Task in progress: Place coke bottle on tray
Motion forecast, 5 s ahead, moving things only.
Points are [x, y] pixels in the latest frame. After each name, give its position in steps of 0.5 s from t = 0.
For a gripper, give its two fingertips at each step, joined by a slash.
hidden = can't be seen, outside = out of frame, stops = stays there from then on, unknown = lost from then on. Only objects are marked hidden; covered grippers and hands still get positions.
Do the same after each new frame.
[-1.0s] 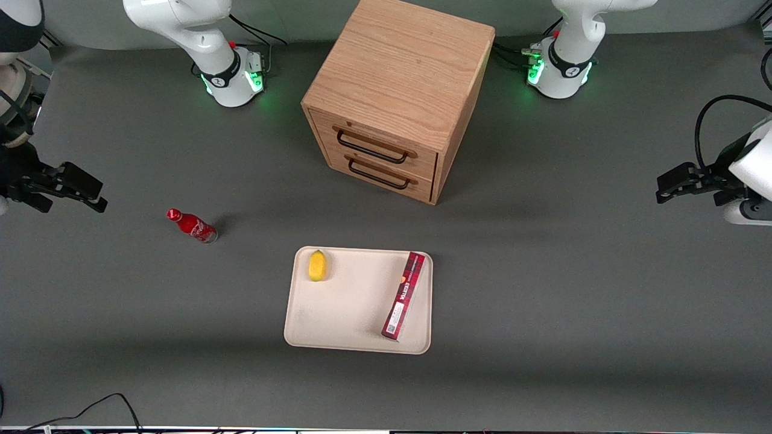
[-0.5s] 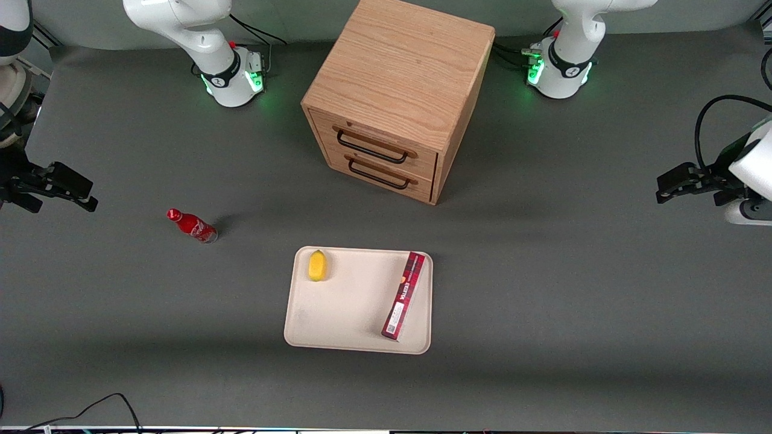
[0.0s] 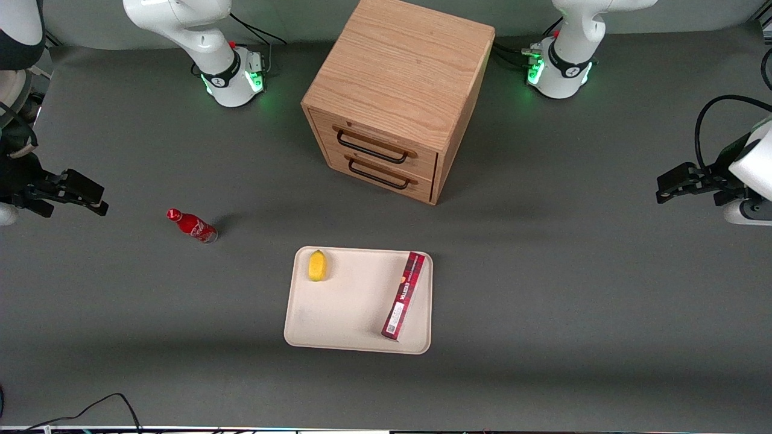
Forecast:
red coke bottle: [194, 227] [194, 227] [194, 227] [194, 227] [196, 229] [199, 234] [251, 261] [296, 291] [306, 302] [307, 307] [308, 311]
gripper: [55, 213]/[105, 211] [90, 222]/[136, 220] [131, 226]/[169, 222] [154, 218]/[183, 214] [169, 217]/[180, 215] [171, 222]/[183, 221] [224, 250]/[237, 249] [276, 286]/[288, 286] [284, 301]/[296, 301] [239, 293]/[277, 295] [113, 217]/[162, 219]

